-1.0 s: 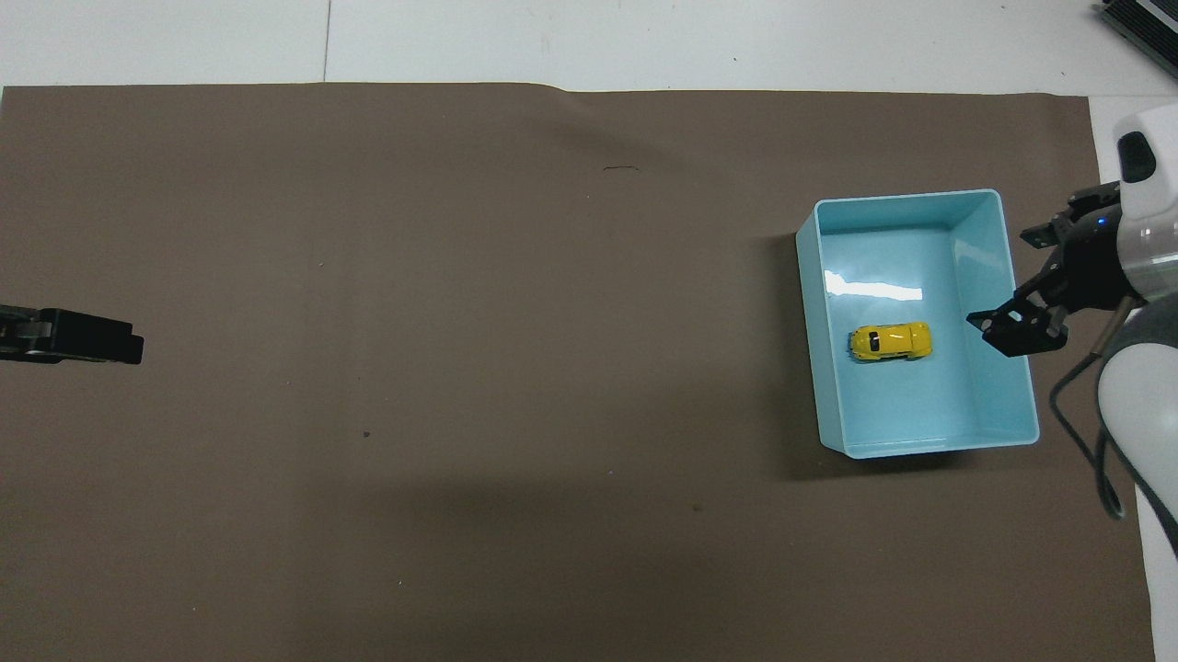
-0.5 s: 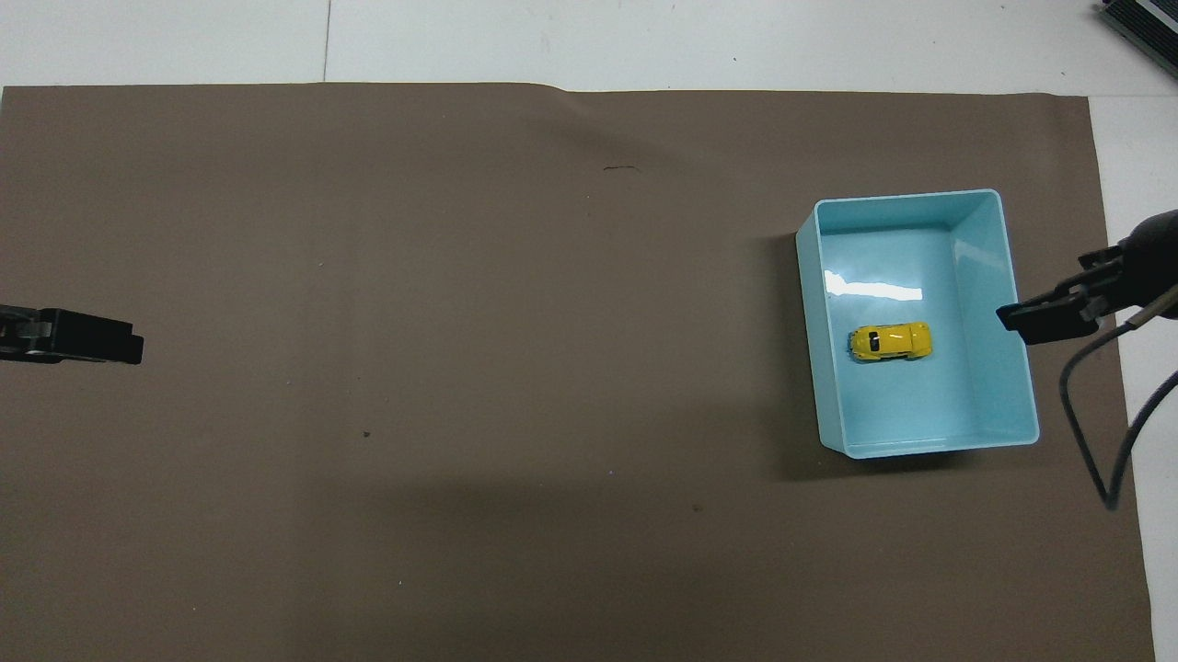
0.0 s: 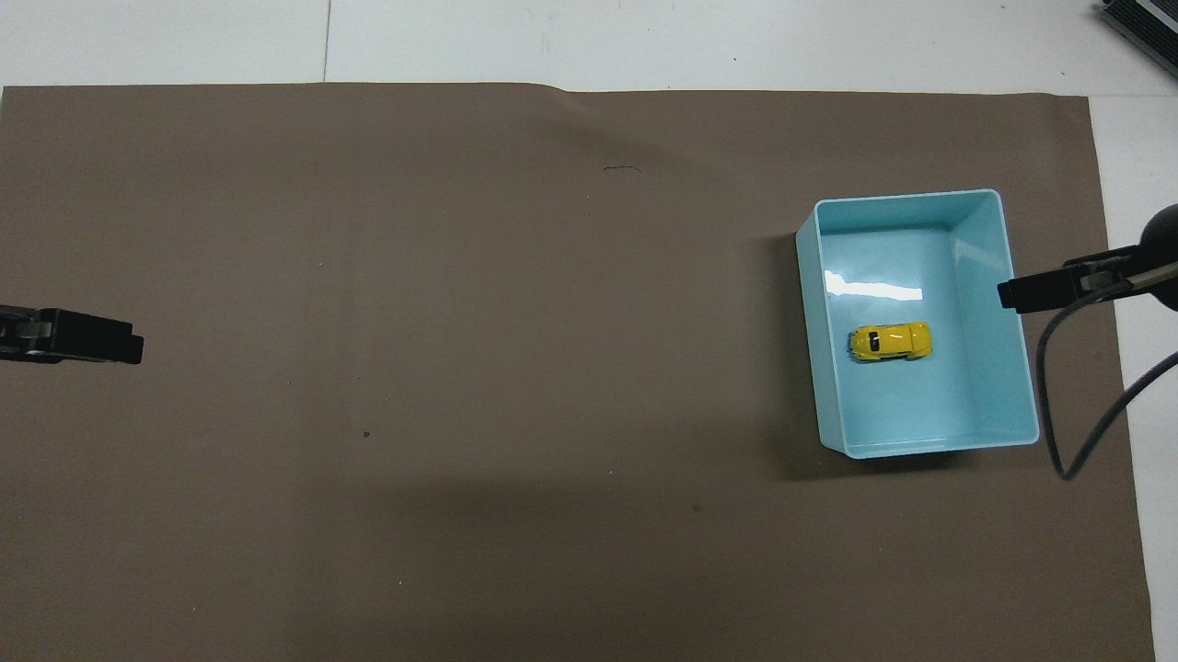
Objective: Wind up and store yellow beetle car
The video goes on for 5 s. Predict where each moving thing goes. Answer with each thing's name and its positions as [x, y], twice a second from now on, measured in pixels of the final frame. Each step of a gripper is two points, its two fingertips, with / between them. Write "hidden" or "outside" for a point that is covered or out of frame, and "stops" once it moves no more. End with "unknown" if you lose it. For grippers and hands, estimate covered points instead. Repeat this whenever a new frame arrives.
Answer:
robot's right gripper: [1102, 271]/[1008, 294] [1120, 301]/[1020, 304] [1148, 307]/[1044, 309] stops

